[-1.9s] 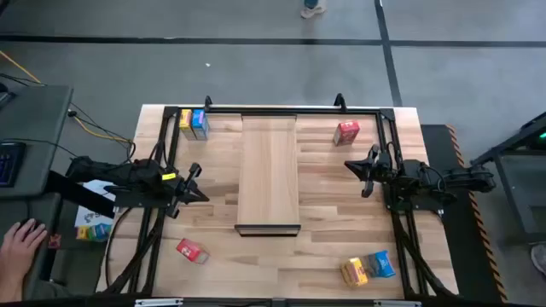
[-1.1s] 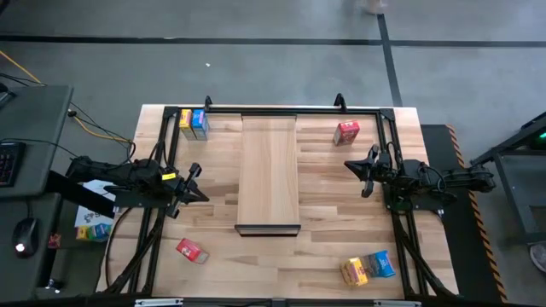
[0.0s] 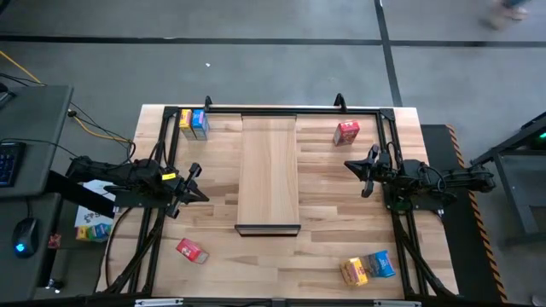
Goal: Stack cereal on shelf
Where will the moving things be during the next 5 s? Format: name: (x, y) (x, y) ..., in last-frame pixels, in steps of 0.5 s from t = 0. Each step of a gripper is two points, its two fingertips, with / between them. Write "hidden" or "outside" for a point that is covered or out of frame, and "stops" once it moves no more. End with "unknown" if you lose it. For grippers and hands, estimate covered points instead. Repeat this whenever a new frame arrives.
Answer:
robot's right gripper: (344, 163)/(344, 163) (344, 163)/(344, 163) (344, 163)/(344, 163) (344, 163)/(344, 163) (363, 140)/(363, 140) (347, 132)/(356, 125) (350, 138)/(355, 122) (354, 136)/(354, 120) (346, 140)/(343, 125) (350, 135)/(349, 120) (349, 135)/(348, 124)

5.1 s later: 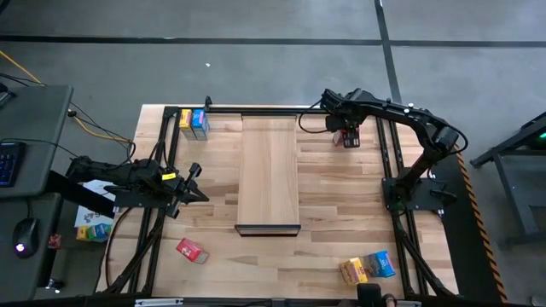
red cereal box: (346, 133) (350, 129) (322, 125) (297, 132) (290, 142) (289, 136) (303, 141) (321, 155) (324, 158) stops
robot's right gripper: (349, 134)/(348, 125) (354, 128)/(354, 122) (326, 120)/(330, 115) (304, 138)/(310, 133) (299, 139)/(305, 135) (297, 137)/(302, 132) (293, 135)/(300, 127) (295, 133)/(302, 124) (333, 137)/(341, 128) (320, 155)/(328, 152) (316, 169)/(317, 168)

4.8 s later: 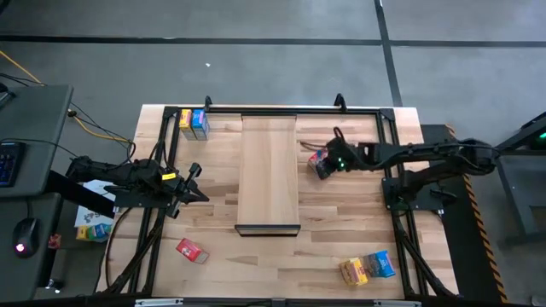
red cereal box: (324, 158) (325, 157) (332, 148) (334, 145) (335, 145) (335, 145) (335, 145) (336, 148) (336, 152) (336, 156) (327, 151)
robot's right gripper: (320, 162)/(323, 160) (312, 172)/(313, 172) (334, 164)/(334, 164) (341, 159)/(341, 159) (339, 158)/(339, 158) (338, 152)/(338, 152) (339, 154)/(339, 154) (338, 154)/(338, 154) (339, 156)/(339, 156) (337, 164)/(337, 164) (337, 165)/(337, 165)

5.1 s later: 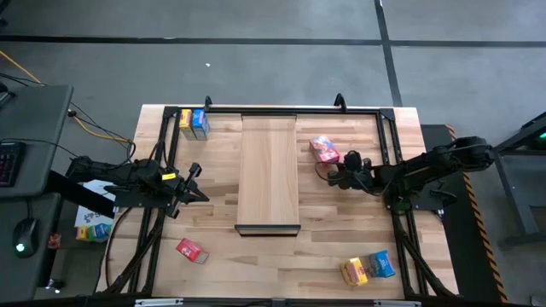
red cereal box: (324, 150) (323, 150) (321, 149) (321, 148) (326, 144) (328, 144) (329, 142) (331, 136) stops
robot's right gripper: (336, 164)/(336, 164) (329, 156)/(329, 156) (318, 163)/(318, 163) (314, 165)/(314, 165) (346, 147)/(346, 147) (318, 151)/(318, 151) (314, 157)/(314, 157) (338, 151)/(338, 151) (329, 150)/(329, 150) (332, 145)/(332, 145) (329, 151)/(329, 151)

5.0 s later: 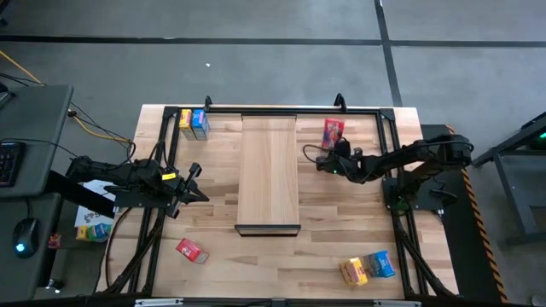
robot's right gripper: (329, 151)/(329, 151) (328, 154)/(328, 154) (323, 172)/(323, 172) (316, 161)/(316, 161) (322, 140)/(329, 130) (326, 148)/(332, 133) (333, 147)/(337, 130) (333, 146)/(336, 130) (332, 148)/(335, 133) (333, 148)/(335, 136) (333, 140)/(334, 134)

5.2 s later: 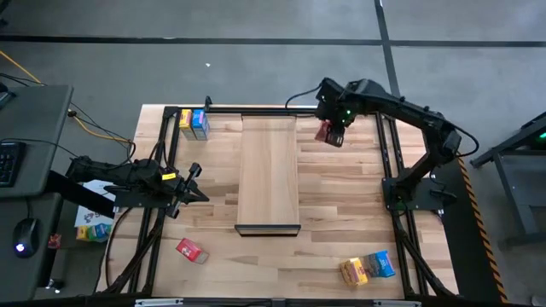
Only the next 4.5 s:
red cereal box: (328, 130) (301, 133) (292, 140) stops
robot's right gripper: (330, 132)/(332, 126) (305, 131)/(307, 124) (296, 143)/(297, 135) (291, 148)/(292, 138) (287, 149)/(288, 137) (280, 144)/(282, 130) (272, 141)/(274, 126) (283, 125)/(285, 110) (319, 127)/(324, 115) (305, 149)/(308, 137)

